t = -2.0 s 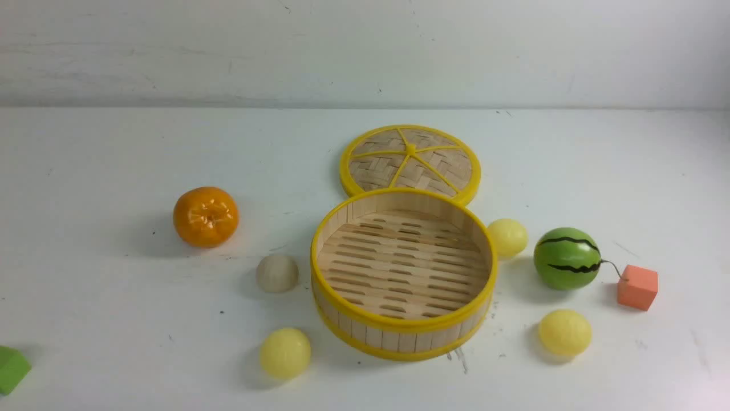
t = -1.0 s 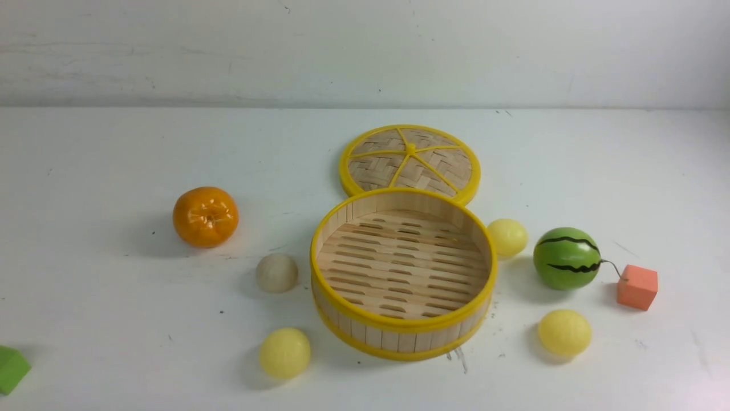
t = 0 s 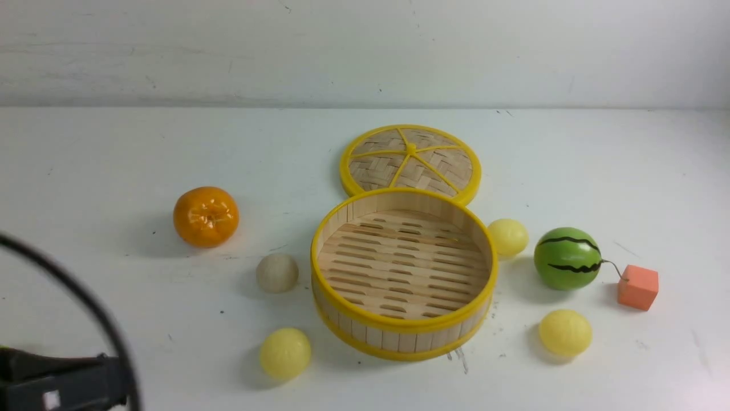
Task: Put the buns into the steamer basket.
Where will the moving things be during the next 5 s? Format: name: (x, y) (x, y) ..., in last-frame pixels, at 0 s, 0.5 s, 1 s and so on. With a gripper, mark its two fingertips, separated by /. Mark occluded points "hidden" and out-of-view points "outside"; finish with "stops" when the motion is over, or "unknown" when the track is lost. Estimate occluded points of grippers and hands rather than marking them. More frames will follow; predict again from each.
yellow bun: (285, 354) (285, 354) (285, 354) (285, 354) (294, 337) (319, 294) (344, 250) (352, 241) stops
robot's left gripper: (104, 367)/(104, 367) (255, 370)/(255, 370) (280, 339)/(288, 341) (279, 336)/(302, 343) (279, 342)/(300, 350) (289, 307)/(289, 307) (354, 223)/(354, 223) (325, 201)/(362, 215) (254, 255)/(254, 255) (271, 255)/(294, 263) (277, 259)/(295, 266)

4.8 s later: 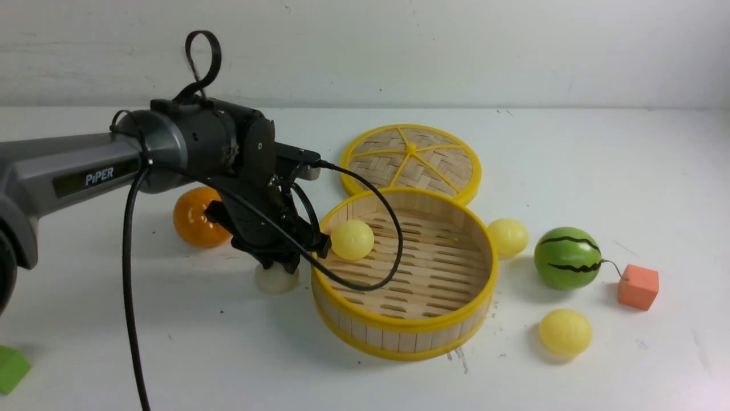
white bun: (276, 274) (274, 274) (349, 242) (370, 270) (386, 291) stops
robot's left gripper: (276, 261)/(297, 268) (280, 263)/(280, 263) (346, 222)/(346, 222) (374, 272)/(387, 281) (365, 166)/(383, 172) (218, 332)/(218, 332) outside outside stops
robot's right gripper: outside outside outside outside outside outside outside (672, 335)/(700, 335) (568, 328)/(591, 326) (550, 308)/(572, 307) (557, 320)/(579, 319)

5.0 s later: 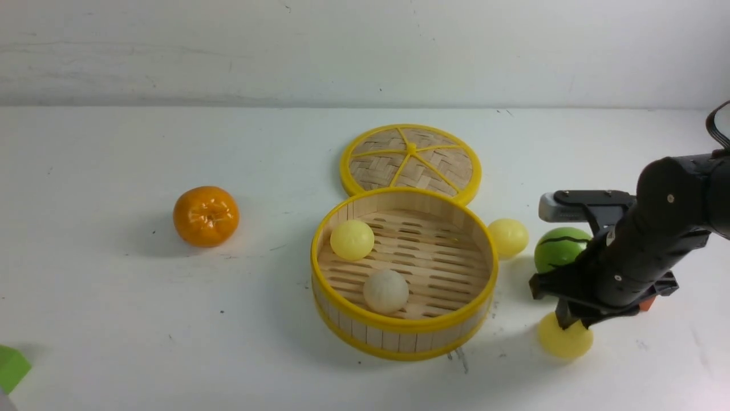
yellow bun: (565, 335) (565, 333) (563, 333) (575, 320) (472, 253) (456, 271) (444, 284) stops
yellow bun: (506, 237) (506, 237) (506, 237) (506, 237) (506, 237) (506, 237) (506, 237) (507, 237) (502, 236) (472, 229) (442, 221)
robot's right gripper: (557, 320)/(579, 319) (557, 307)/(579, 307) (553, 318)/(571, 317) (570, 304)/(571, 304) (479, 235)/(481, 235) (435, 268)/(457, 268) (520, 196)/(549, 194) (501, 209)/(520, 211) (498, 225)/(517, 225) (507, 227)/(509, 227) (477, 173)/(478, 173)

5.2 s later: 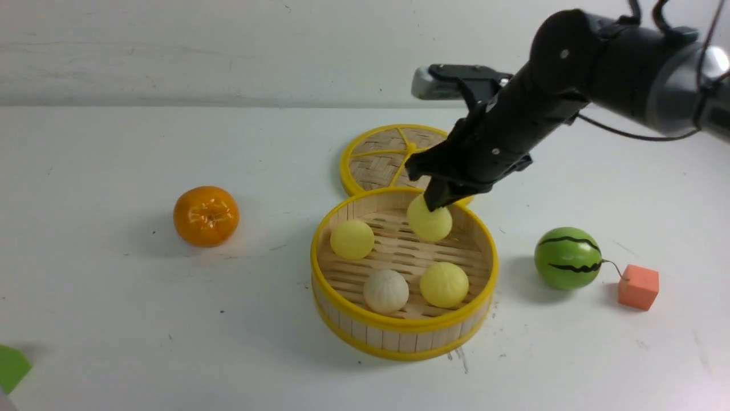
yellow bun: (430, 218) (411, 243) stops
robot's left gripper: outside outside outside outside outside outside outside outside (47, 383)/(48, 383) outside outside
robot's right gripper: (431, 201)/(433, 201) (401, 225)/(431, 221) (557, 190)/(563, 189) (722, 345)/(722, 345) outside outside outside stops

